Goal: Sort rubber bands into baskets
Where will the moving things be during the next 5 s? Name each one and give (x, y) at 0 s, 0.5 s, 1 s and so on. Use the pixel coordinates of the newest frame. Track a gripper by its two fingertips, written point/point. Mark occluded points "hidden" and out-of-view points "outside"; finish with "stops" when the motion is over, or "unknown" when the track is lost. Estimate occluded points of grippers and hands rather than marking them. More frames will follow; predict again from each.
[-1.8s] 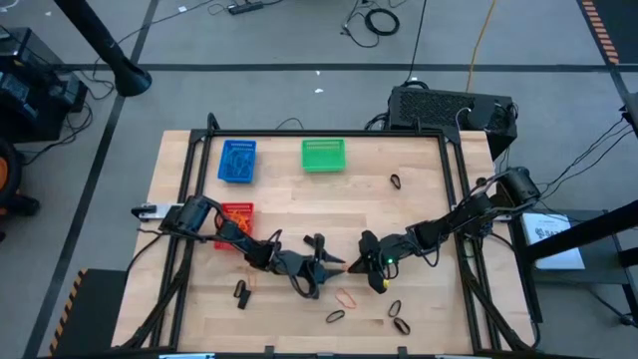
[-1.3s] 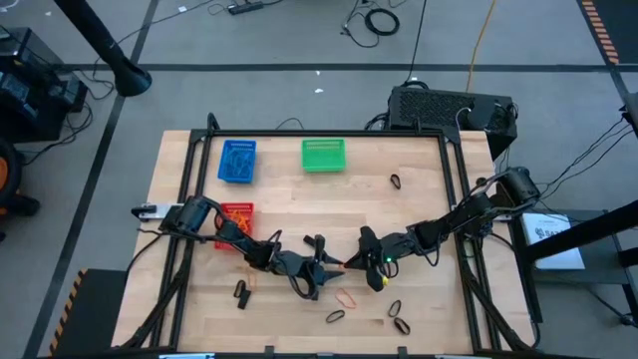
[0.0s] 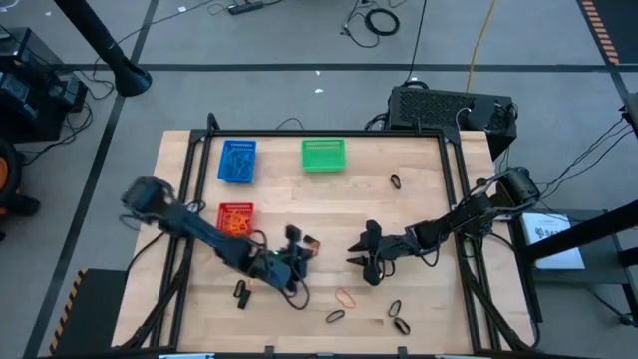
orange rubber band: (314, 247) hidden hidden hidden (237, 223) stops
orange rubber band: (345, 298) (345, 298) (345, 298) (345, 298) (345, 298) (345, 298) (345, 298) (344, 295) (340, 284) (338, 280) (337, 279)
robot's left gripper: (320, 253)/(320, 253) (244, 229)/(244, 229) (240, 225)/(240, 229) (238, 223)/(239, 231) (277, 254)/(278, 262) (315, 283)/(313, 292) (318, 287)/(317, 296) (320, 284)/(319, 293) (330, 267)/(331, 275) (328, 272)/(329, 280) (330, 266)/(331, 274)
robot's right gripper: (347, 260)/(348, 252) (347, 261)/(348, 251) (347, 261)/(348, 251) (347, 261)/(348, 251) (352, 282)/(350, 272) (342, 294)/(338, 283) (341, 293)/(338, 284) (336, 282)/(336, 282) (333, 272)/(333, 272) stops

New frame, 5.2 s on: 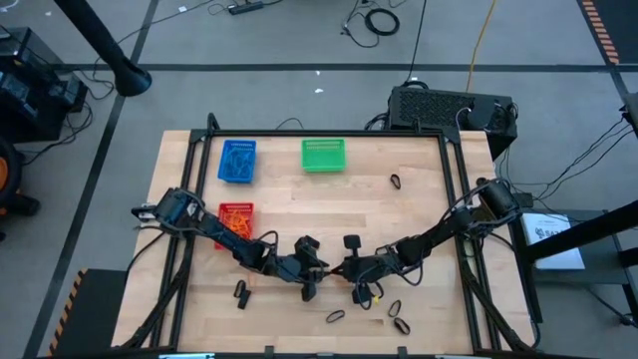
orange rubber band: (336, 279) (335, 274) hidden hidden hidden hidden (236, 229) (236, 229) (236, 229) (236, 229) hidden
robot's left gripper: (330, 266)/(331, 273) (330, 270)/(330, 270) (297, 252)/(297, 252) (234, 216)/(234, 216) (232, 216)/(234, 220) (238, 223)/(241, 231) (263, 265)/(262, 274) (256, 269)/(254, 277) (256, 269)/(255, 273) (260, 261)/(259, 261) (239, 225)/(239, 225)

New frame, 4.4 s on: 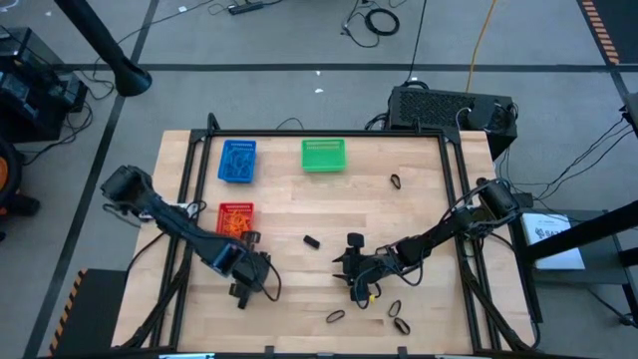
robot's left gripper: (258, 265)/(258, 266) (242, 228)/(242, 228) (233, 217)/(233, 218) (234, 214)/(236, 224) (271, 263)/(269, 275) (280, 280)/(278, 292) (292, 282)/(287, 294) stops
robot's right gripper: (333, 274)/(333, 262) (333, 274)/(333, 262) (333, 274)/(333, 262) (333, 274)/(333, 262) (320, 276)/(320, 263) (338, 297)/(338, 284) (370, 325)/(373, 313) (387, 320)/(393, 309) (390, 319)/(397, 309) (392, 312)/(392, 312) (360, 271)/(360, 271)

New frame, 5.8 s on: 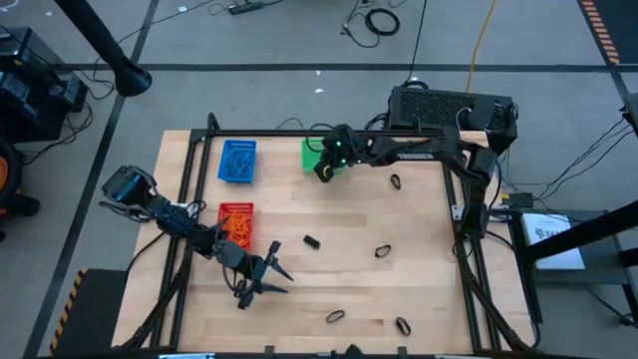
robot's left gripper: (293, 282)/(288, 293) (293, 281)/(288, 293) (293, 281)/(288, 293) (292, 274)/(288, 285) (258, 290)/(256, 302) (245, 299)/(241, 311) (250, 295)/(246, 307) (237, 288)/(235, 300) (239, 290)/(236, 302) (237, 292)/(234, 301) (242, 283)/(242, 284)
robot's right gripper: (320, 159)/(320, 159) (321, 156)/(325, 153) (328, 159)/(336, 154) (336, 168)/(344, 161) (332, 240)/(336, 229) (336, 269)/(339, 255) stops

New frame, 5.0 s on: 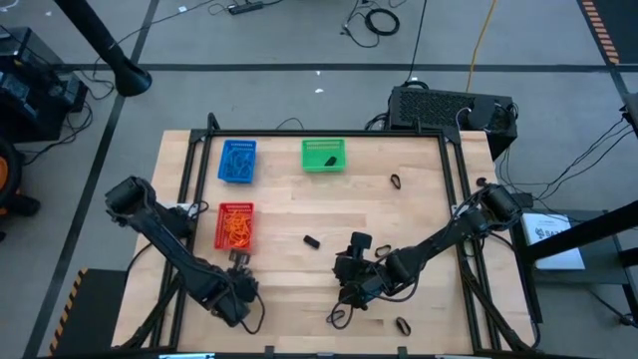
robot's left gripper: (242, 283)/(242, 284) (286, 230)/(286, 230) (311, 172)/(311, 172) (315, 137)/(315, 137) (315, 144)/(316, 144) (316, 153)/(318, 155) (314, 154)/(317, 158) (309, 153)/(313, 158) (309, 197)/(310, 202) (301, 248)/(299, 255) (265, 279)/(263, 288)
robot's right gripper: (334, 268)/(337, 254) (334, 268)/(337, 255) (340, 271)/(343, 258) (344, 266)/(347, 253) (344, 266)/(347, 253) (344, 266)/(347, 253) (344, 266)/(347, 253) (344, 266)/(347, 253) (344, 266)/(347, 253) (354, 261)/(358, 249) (378, 249)/(385, 239)

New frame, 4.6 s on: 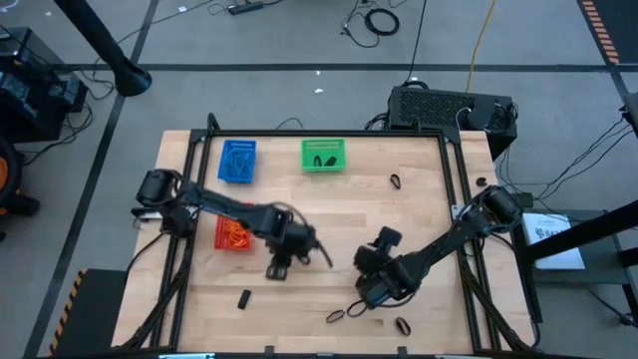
robot's left gripper: (292, 256)/(291, 263) (261, 281)/(259, 289) (251, 274)/(250, 283) (249, 268)/(249, 277) (247, 250)/(248, 258) (252, 287)/(252, 296) (243, 296)/(244, 304) stops
robot's right gripper: (362, 256)/(367, 244) (377, 248)/(384, 238) (378, 248)/(387, 239) (375, 252)/(383, 243) (377, 239)/(377, 239) (349, 190)/(349, 190) (329, 143)/(329, 142) (326, 148)/(328, 147) (333, 151)/(338, 147) (324, 155)/(331, 150) (313, 222)/(315, 214)

